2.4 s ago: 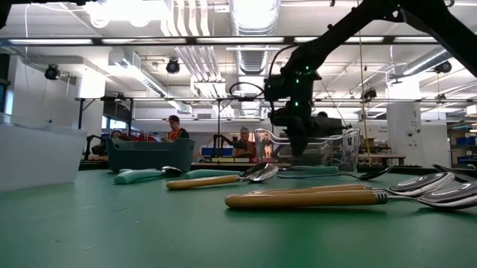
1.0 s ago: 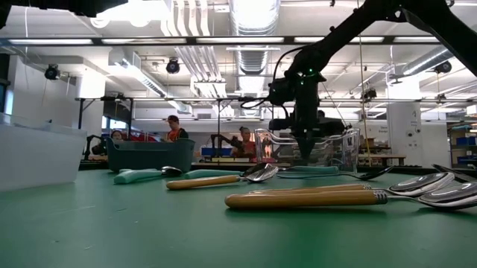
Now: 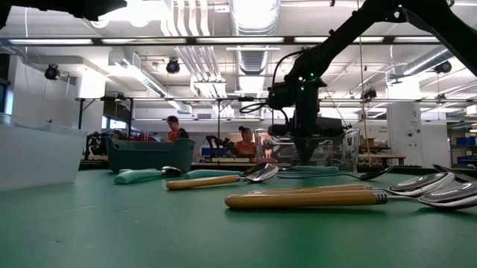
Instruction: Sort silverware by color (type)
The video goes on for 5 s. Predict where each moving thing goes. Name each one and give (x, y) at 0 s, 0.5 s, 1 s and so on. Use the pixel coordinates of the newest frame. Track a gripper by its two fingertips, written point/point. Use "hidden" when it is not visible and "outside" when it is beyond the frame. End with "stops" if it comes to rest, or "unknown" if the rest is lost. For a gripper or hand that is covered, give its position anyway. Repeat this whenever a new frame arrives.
robot's right gripper: (304, 164)/(305, 164) (305, 166)/(305, 166) (304, 165)/(304, 165) (306, 166)/(306, 166) (305, 165)/(305, 165) (309, 163)/(309, 163) (315, 161)/(315, 161) (292, 119)/(292, 119) (304, 95)/(305, 95) (346, 132)/(346, 132) (365, 144)/(365, 144)

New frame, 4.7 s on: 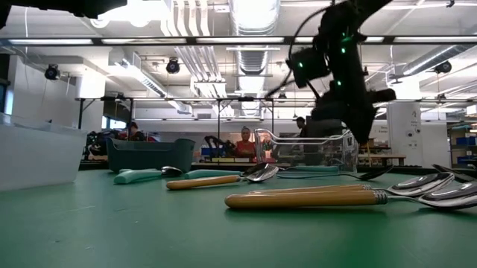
robot's right gripper: (365, 144)/(365, 144) (361, 142)/(362, 142) (335, 131)/(335, 130) (289, 59)/(289, 59) (287, 113)/(288, 113) (304, 149)/(304, 149) (310, 159)/(310, 158) (313, 162)/(314, 162) (311, 164)/(312, 164) (310, 169)/(311, 169) (299, 148)/(299, 148)

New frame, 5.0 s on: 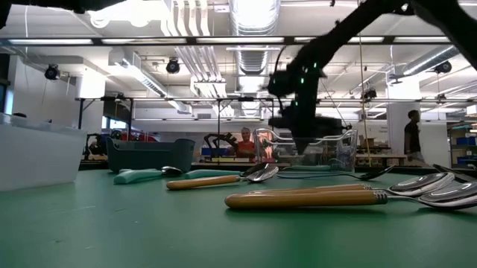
robot's left gripper: outside outside (171, 4)/(171, 4) (205, 37)/(205, 37) (215, 91)/(215, 91) (237, 129)/(240, 128) (238, 165)/(250, 169) (235, 167)/(247, 172) (237, 169)/(246, 176) (237, 181)/(244, 189) (238, 186)/(239, 187)
robot's right gripper: (299, 148)/(299, 148) (283, 84)/(283, 84) (296, 77)/(296, 77) (295, 42)/(295, 43) (295, 43)/(295, 43) (297, 50)/(297, 50) stops

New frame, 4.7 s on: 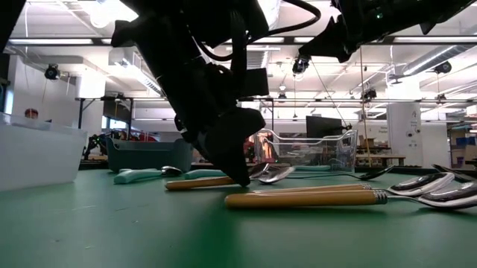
wooden-handled spoon: (229, 179) (225, 179) (221, 178) (219, 178) (219, 178) (219, 178) (220, 178) (216, 178) (238, 92) (233, 63) (228, 34)
robot's left gripper: (239, 185)/(242, 188) (236, 176)/(237, 177) (230, 115)/(230, 115) (244, 133)/(244, 133) (226, 155)/(233, 160) (222, 177)/(228, 186) (225, 183)/(227, 186) (221, 176)/(221, 177) (239, 86)/(239, 86) (232, 2)/outside outside
robot's right gripper: (298, 53)/(298, 53) (298, 54)/(298, 54) (298, 55)/(298, 55) (299, 56)/(299, 56) (299, 56)/(299, 56) (299, 56)/(299, 56) (299, 56)/(299, 56) (299, 56)/(299, 56) (299, 56)/(299, 56) (298, 49)/(298, 49) (280, 20)/(280, 21)

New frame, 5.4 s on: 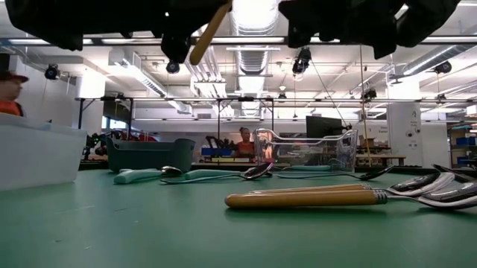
wooden-handled spoon: (224, 10) (243, 18) (262, 26) (264, 27) (265, 28) (263, 34) (261, 45) (259, 58) (256, 77) (254, 82) (255, 83)
robot's left gripper: (229, 3)/(229, 1) (241, 16)/(240, 13) (266, 23)/(266, 20) (267, 24)/(267, 21) (267, 25)/(268, 22) (267, 26)/(268, 21) (263, 38)/(268, 21) (229, 53)/(243, 50) (240, 71)/(255, 68) (248, 74)/(265, 80) (250, 81)/(263, 85)
robot's right gripper: (280, 7)/(279, 8) outside outside outside outside outside outside (263, 48)/(263, 48) (269, 53)/(269, 53) stops

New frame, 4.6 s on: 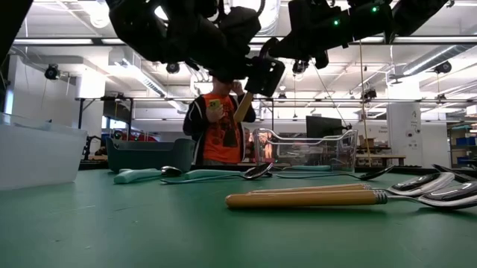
wooden-handled spoon: (254, 83) (255, 83) (255, 81) (256, 70) (223, 66) (177, 84) (149, 105) (141, 115) (141, 126) (142, 129) (144, 131)
robot's left gripper: (245, 76)/(263, 83) (252, 83)/(263, 87) (254, 86)/(257, 87) (256, 74)/(259, 74) (221, 71)/(223, 72) (170, 88)/(170, 88) (136, 112)/(136, 113) (135, 119)/(135, 119) (136, 131)/(135, 131) (141, 136)/(141, 136) (144, 137)/(144, 136)
robot's right gripper: (269, 53)/(269, 53) (269, 53)/(269, 53) (269, 54)/(269, 54) (266, 51)/(271, 56) (273, 47)/(280, 55) (273, 48)/(281, 55) (274, 49)/(281, 57) (274, 51)/(281, 57) (279, 67)/(287, 72) stops

